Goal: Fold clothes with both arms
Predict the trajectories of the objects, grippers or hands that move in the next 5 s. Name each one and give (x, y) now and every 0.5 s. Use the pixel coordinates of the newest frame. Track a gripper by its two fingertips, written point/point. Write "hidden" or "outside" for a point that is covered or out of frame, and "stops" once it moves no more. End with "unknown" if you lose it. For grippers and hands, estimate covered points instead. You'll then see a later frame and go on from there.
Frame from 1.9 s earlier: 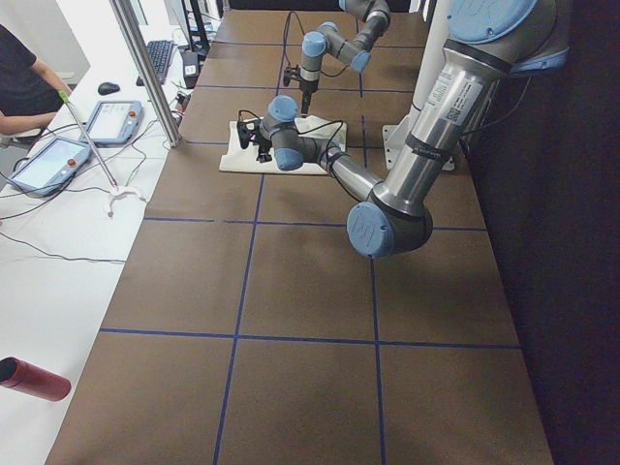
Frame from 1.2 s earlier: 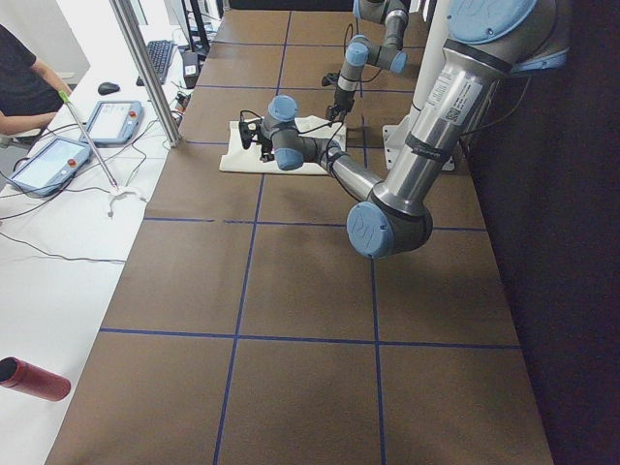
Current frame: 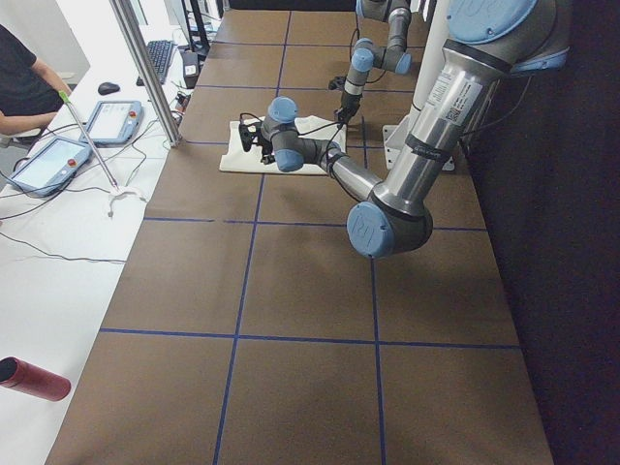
cream shirt: (285, 146) (286, 145) (288, 144) (289, 143) (289, 143) (289, 143) (292, 143) (296, 143) (313, 144) (303, 144) (294, 145)
robot's left gripper: (263, 161)/(259, 147) (266, 159)/(261, 144) (308, 162)/(302, 147) (343, 171)/(336, 158) (351, 172)/(345, 162) (353, 171)/(348, 161) (352, 165)/(351, 164) (361, 156)/(360, 155) (373, 142)/(373, 141) (321, 130)/(320, 129) (291, 141)/(291, 140)
robot's right gripper: (340, 128)/(345, 126) (343, 124)/(343, 124) (344, 119)/(345, 119) (345, 119)/(345, 119) (345, 119)/(345, 119) (345, 119)/(345, 119) (345, 119)/(345, 119) (359, 120)/(360, 120) (368, 109)/(368, 109) (333, 103)/(333, 103) (305, 108)/(305, 108)

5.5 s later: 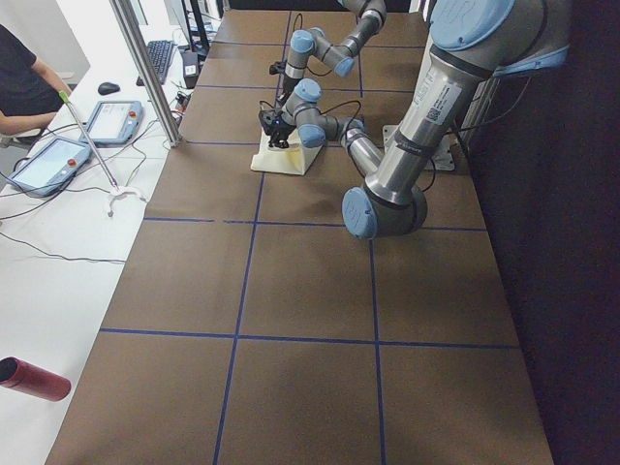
robot's left gripper: (272, 146)/(271, 145) (260, 151)/(260, 150) (257, 156)/(256, 149) (267, 161)/(267, 161) (282, 162)/(282, 162) (307, 169)/(307, 169) (316, 166)/(316, 166) (294, 152)/(294, 152) (271, 155)/(271, 153) (261, 161)/(261, 155) (257, 164)/(258, 158)
robot's right gripper: (286, 115)/(286, 115) (275, 116)/(275, 116) (273, 119)/(273, 118) stops

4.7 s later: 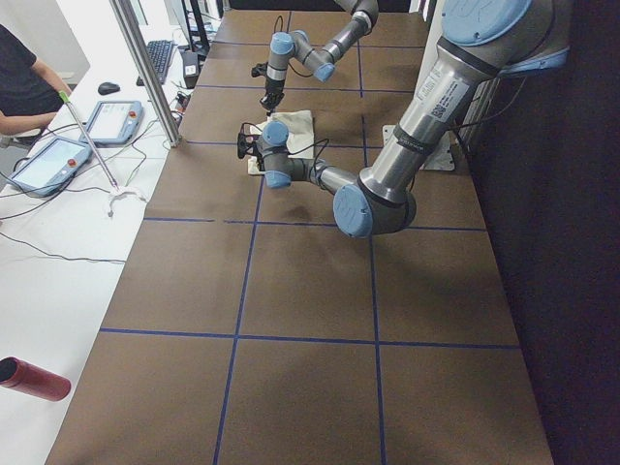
robot's left gripper: (259, 163)/(259, 157) (256, 165)/(256, 159) (254, 163)/(254, 158) (251, 158)/(251, 158) (247, 162)/(247, 161) (247, 166)/(247, 165) (245, 172)/(245, 171) (240, 172)/(240, 156) (240, 165)/(240, 154) stops
robot's right gripper: (270, 117)/(270, 116) (269, 117)/(270, 116) (269, 117)/(270, 116) (268, 116)/(268, 115) (264, 115)/(265, 115) (261, 120)/(261, 120) (259, 121)/(262, 119) (256, 119)/(267, 112) (273, 132)/(281, 126) (268, 131)/(268, 131) (252, 121)/(252, 121)

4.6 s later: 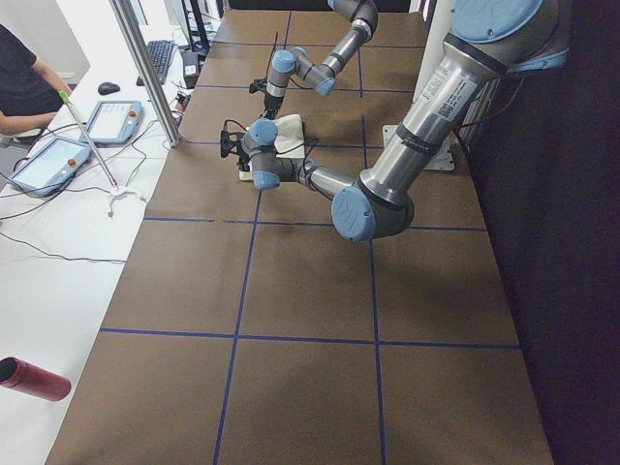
robot's left gripper: (240, 165)/(240, 154) (240, 165)/(240, 154) (238, 180)/(239, 170) (214, 227)/(218, 216) (184, 270)/(192, 257) (236, 297)/(245, 275) (273, 316)/(283, 283) (272, 313)/(283, 281) (269, 310)/(280, 278) (273, 314)/(281, 281) (279, 319)/(286, 286)
robot's right gripper: (266, 131)/(266, 131) (251, 118)/(251, 118) (248, 84)/(248, 84) (258, 35)/(258, 35) (271, 9)/(271, 9) (290, 8)/(291, 5) (294, 12)/(296, 3) (300, 13)/(301, 5) (308, 12)/(308, 4) stops

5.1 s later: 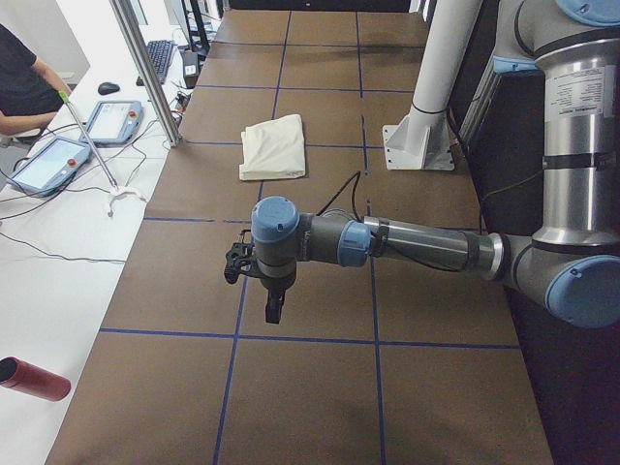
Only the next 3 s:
robot's left gripper: (277, 319)/(284, 285) (274, 318)/(281, 285) (277, 326)/(286, 293) (289, 337)/(299, 303) (298, 334)/(306, 300) (300, 329)/(307, 294) (298, 328)/(305, 293)

